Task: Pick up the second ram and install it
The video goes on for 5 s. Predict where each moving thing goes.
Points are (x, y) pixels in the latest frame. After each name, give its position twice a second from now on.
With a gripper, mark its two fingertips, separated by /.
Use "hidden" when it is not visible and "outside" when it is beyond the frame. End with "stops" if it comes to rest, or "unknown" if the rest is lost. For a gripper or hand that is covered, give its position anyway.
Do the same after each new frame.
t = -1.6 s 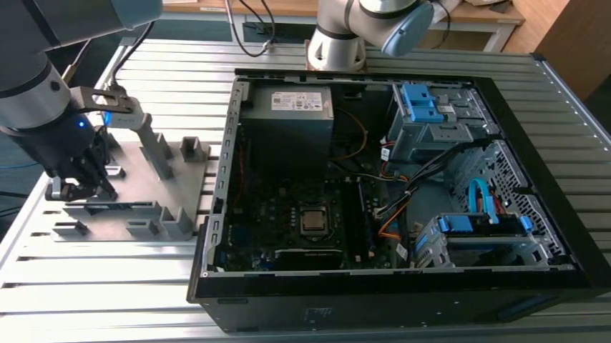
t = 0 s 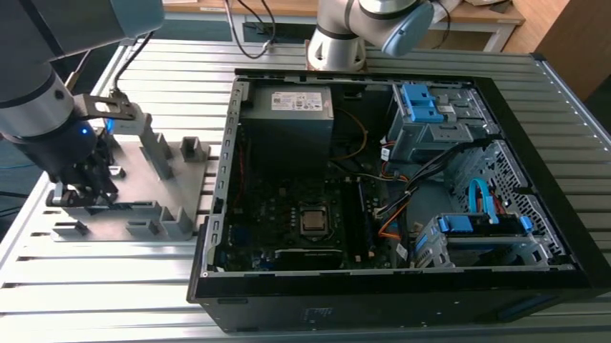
gripper: (109, 192)/(105, 203) (111, 196)/(106, 208) (113, 199)/(109, 210) (115, 202)/(111, 213) (116, 202)/(112, 213) (115, 204)/(113, 210) (114, 206)/(114, 208) (115, 205)/(114, 207) (115, 205)/(114, 207) (114, 204)/(113, 206) (111, 201)/(110, 203)

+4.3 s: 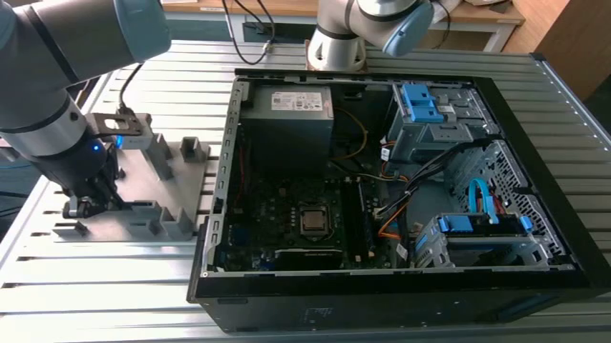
RAM stick: (109, 207) (107, 204) (104, 201) (101, 197) (97, 191) (93, 186) (89, 180) (85, 174) (81, 170) (77, 165) (74, 160)
gripper: (114, 205)/(114, 207) (112, 202)/(112, 204) (109, 199)/(109, 201) (106, 194)/(105, 196) (101, 189)/(100, 191) (97, 183)/(96, 185) (92, 177)/(91, 180) (88, 172)/(87, 174) (84, 167)/(83, 169) (80, 162)/(79, 164) (76, 158)/(75, 160)

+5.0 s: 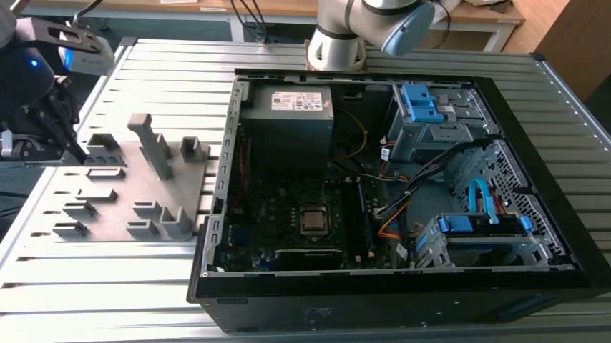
RAM stick: (74, 160) (69, 154) (64, 149) (59, 144) (54, 139) (48, 132) (38, 121) (25, 107) (20, 101) (20, 98) (40, 98)
gripper: (76, 158)/(75, 160) (72, 153)/(71, 155) (67, 147)/(66, 149) (63, 141)/(61, 143) (58, 135)/(57, 138) (53, 129)/(51, 131) (44, 118)/(42, 121) (32, 103)/(30, 106) (26, 96)/(24, 98) (26, 96)/(24, 98) (43, 96)/(41, 99)

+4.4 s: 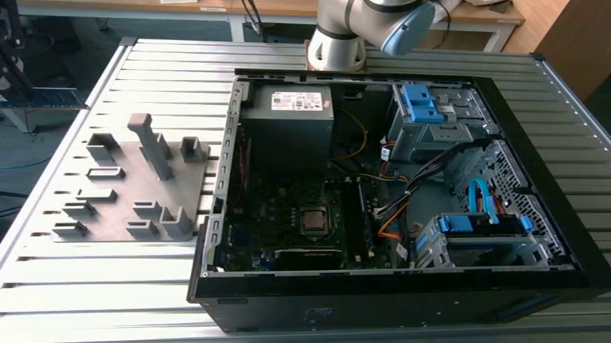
RAM stick: (16, 98) (36, 98) (55, 99) (75, 99) (94, 99) (112, 99) (134, 100) (156, 100) (177, 100) (199, 101) (220, 101)
gripper: (26, 96)/(24, 98) (38, 96)/(37, 98) (61, 97)/(59, 99) (83, 97)/(81, 100) (104, 98)/(103, 100) (126, 98)/(125, 101) (147, 99)/(146, 101) (168, 100)/(168, 102) (189, 100)/(189, 103) (210, 101)/(209, 103) (230, 101)/(230, 104)

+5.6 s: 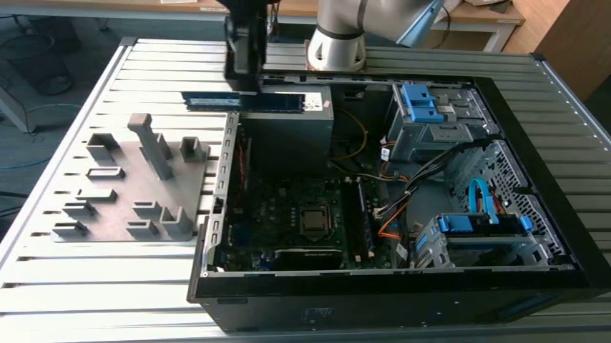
RAM stick: (244, 102) (266, 103) (285, 103) (305, 104) (325, 104) (338, 105) (345, 107) (346, 111) (350, 116) (358, 123) (360, 128)
gripper: (255, 102)/(255, 104) (275, 102)/(275, 105) (294, 103)/(294, 105) (313, 103)/(313, 106) (332, 104)/(333, 106) (349, 105)/(349, 107) (350, 105)/(351, 107) (351, 110)/(351, 112) (357, 116)/(358, 119) (363, 122)/(364, 125) (365, 128)/(366, 130)

